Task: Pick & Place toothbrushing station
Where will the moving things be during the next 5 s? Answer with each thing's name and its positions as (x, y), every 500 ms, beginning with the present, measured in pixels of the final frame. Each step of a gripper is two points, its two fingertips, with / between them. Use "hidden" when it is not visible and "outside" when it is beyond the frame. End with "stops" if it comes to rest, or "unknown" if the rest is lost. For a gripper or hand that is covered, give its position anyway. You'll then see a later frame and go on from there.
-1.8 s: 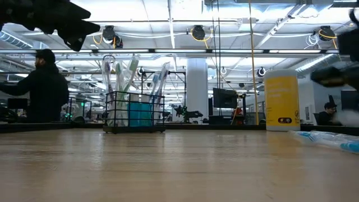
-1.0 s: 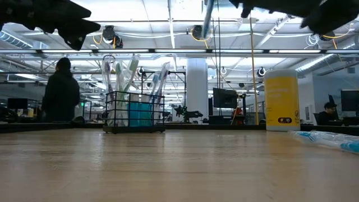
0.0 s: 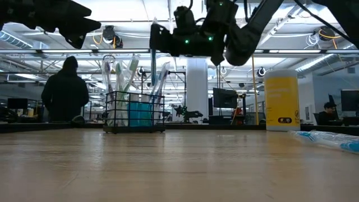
wrapped blue toothbrush: (154, 53) (155, 78) (155, 91) stops
wrapped blue toothbrush: (334, 138) (334, 138) (334, 138) (334, 138) (334, 138) (334, 138) (334, 138) (333, 138) (330, 138) (327, 139) (325, 139)
wrapped blue and white toothbrush: (333, 143) (333, 143) (333, 143) (333, 143) (333, 143) (333, 143) (332, 143) (332, 143) (328, 143) (324, 143) (323, 144)
robot's right gripper: (152, 41)/(153, 41) (153, 64)/(154, 64) (157, 81)/(159, 81) (157, 85)/(161, 85) (154, 81)/(161, 80) (183, 72)/(188, 73) (298, 83)/(302, 86) (335, 136)/(343, 136) (297, 106)/(305, 115) (310, 135)/(315, 143) (311, 147)/(313, 150)

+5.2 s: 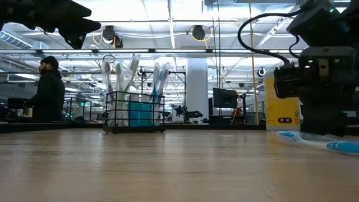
wrapped blue toothbrush: (324, 139) (267, 98) (198, 56) (175, 52) (173, 45) (177, 49) (176, 49) (177, 50) (176, 50) (163, 46) (141, 37)
wrapped blue and white toothbrush: (323, 144) (312, 144) (304, 145) stops
robot's left gripper: (101, 25)/(92, 12) (103, 16)/(93, 3) (114, 13)/outside (139, 23)/(137, 12) (167, 35)/(170, 27) (172, 38)/(175, 30) (177, 35)/(180, 27) (181, 39)/(184, 31) (182, 35)/(183, 34) (178, 38)/(178, 38) (136, 5)/(137, 4)
robot's right gripper: (303, 145)/(303, 146) (232, 75)/(232, 75) (193, 14)/(193, 14) (176, 29)/(176, 29) (175, 24)/(175, 24) (176, 28)/(176, 28) (175, 26)/(175, 26) (175, 27)/(175, 27) (175, 28)/(176, 28) (177, 35)/(178, 39) (179, 41)/(180, 46)

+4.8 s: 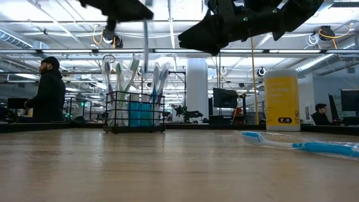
wrapped blue toothbrush: (146, 33) (133, 44) (119, 55) (115, 66) (117, 77) (118, 83) (117, 86) (114, 89) stops
robot's left gripper: (156, 20)/(156, 19) (111, 15)/(111, 15) (117, 34)/(118, 33) (123, 47)/(123, 47) (126, 62)/(128, 62) (125, 70)/(127, 70) (122, 76)/(123, 76) (118, 81)/(119, 81) (117, 83)/(118, 83) (117, 81)/(124, 81) (121, 60)/(127, 60)

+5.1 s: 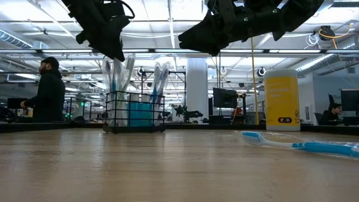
wrapped blue and white toothbrush: (304, 145) (304, 145) (304, 145) (304, 145) (304, 145) (299, 146) (294, 144) (283, 128) (222, 41) (177, 23) (156, 54)
robot's left gripper: (121, 61)/(125, 61) (114, 43)/(116, 41) (113, 40)/(114, 40) (115, 43)/(116, 43) stops
robot's right gripper: (179, 41)/(180, 47) (179, 42)/(180, 47) (185, 44)/(186, 55) (286, 99)/(279, 111) (288, 125)/(280, 137) (278, 160)/(270, 166) (282, 173)/(280, 173) (240, 127)/(240, 127) outside (175, 2)/(175, 2) (153, 32)/(153, 32)

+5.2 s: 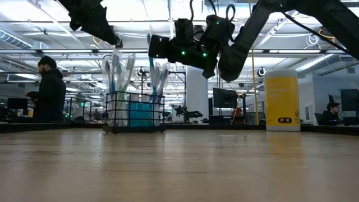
wrapped blue and white toothbrush: (152, 66) (152, 77) (153, 85) (157, 84) (158, 94) stops
robot's left gripper: (117, 44)/(118, 43) (117, 44)/(118, 43) (116, 44)/(118, 43) (114, 46)/(115, 45) (114, 45)/(115, 44) (114, 45)/(115, 44) (114, 44)/(114, 43) (104, 27)/(105, 27) outside outside outside
robot's right gripper: (152, 43)/(152, 43) (153, 54)/(153, 54) (153, 65)/(153, 65) (161, 67)/(161, 67) (160, 83)/(160, 83) (159, 85)/(162, 83) (159, 77)/(167, 70) (187, 39)/(192, 36) outside outside outside

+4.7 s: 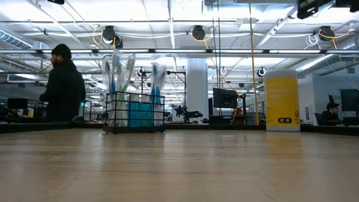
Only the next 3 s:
robot's left gripper: outside outside (63, 17)/(60, 16) (70, 32)/(68, 31) (73, 44)/(70, 43) stops
robot's right gripper: outside outside (329, 0)/(328, 1) (327, 17)/(326, 17) (328, 43)/(328, 44) stops

